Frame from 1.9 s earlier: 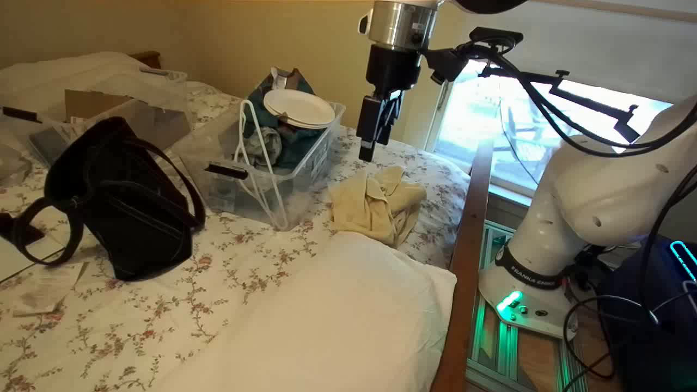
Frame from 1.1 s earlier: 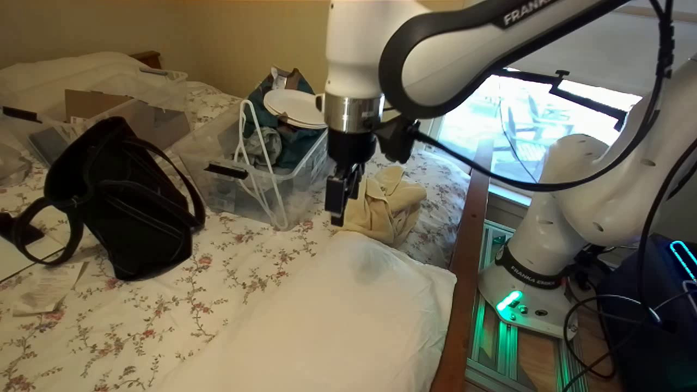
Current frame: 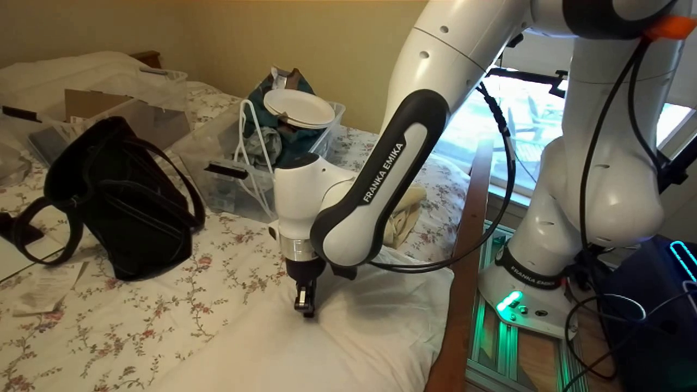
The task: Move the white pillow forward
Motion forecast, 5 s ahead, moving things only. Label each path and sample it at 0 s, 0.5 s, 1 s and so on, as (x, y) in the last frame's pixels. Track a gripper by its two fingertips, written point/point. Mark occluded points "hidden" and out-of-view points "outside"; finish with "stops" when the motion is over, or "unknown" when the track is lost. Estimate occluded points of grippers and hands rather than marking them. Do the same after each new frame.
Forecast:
white pillow: (323, 348) (323, 347) (323, 346) (323, 345) (323, 345) (323, 346) (323, 348) (322, 349) (321, 348) (320, 336) (316, 319)
gripper: (309, 311)/(308, 316) (309, 298)/(309, 300) (340, 238)/(332, 252) (370, 237)/(351, 256) (369, 235)/(349, 253) (379, 247)/(355, 259) (382, 265)/(359, 276) (374, 276)/(363, 281) (361, 278)/(361, 278) (340, 248)/(339, 248) (330, 204)/(329, 204)

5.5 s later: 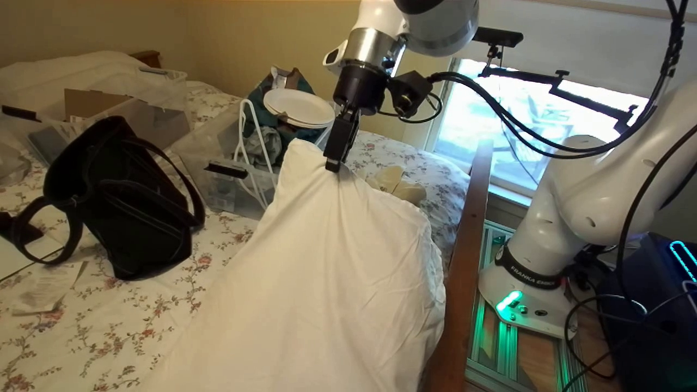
white pillow: (311, 299) (317, 326) (308, 334) (305, 329) (301, 324) (293, 315) (278, 297) (263, 279) (226, 244) (197, 220) (185, 221)
gripper: (329, 182)/(329, 182) (356, 239)/(355, 239) (345, 247)/(344, 248) (331, 239)/(331, 240) (311, 219)/(310, 220) (289, 200)/(288, 201) (291, 202)/(290, 203) (263, 146)/(262, 147) (189, 99)/(188, 101) (132, 13)/(132, 15) (131, 36)/(130, 38)

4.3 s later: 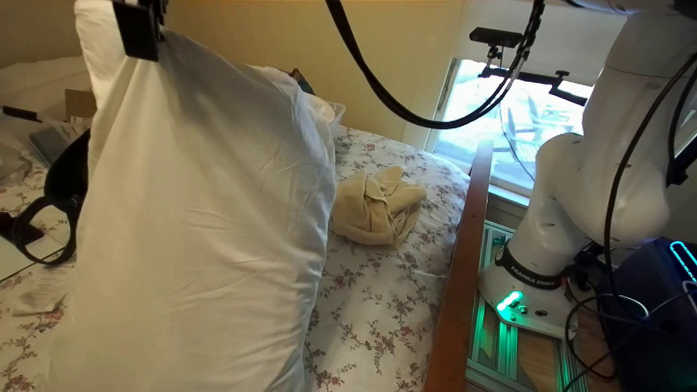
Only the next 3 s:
white pillow: (200, 220) (189, 221) (182, 225) (187, 238) stops
gripper: (153, 45)/(153, 47) (122, 9)/(121, 11) (154, 67)/(153, 75) (176, 33)/(174, 63) (162, 54)/(153, 88) (244, 113)/(228, 151) (327, 161)/(322, 202)

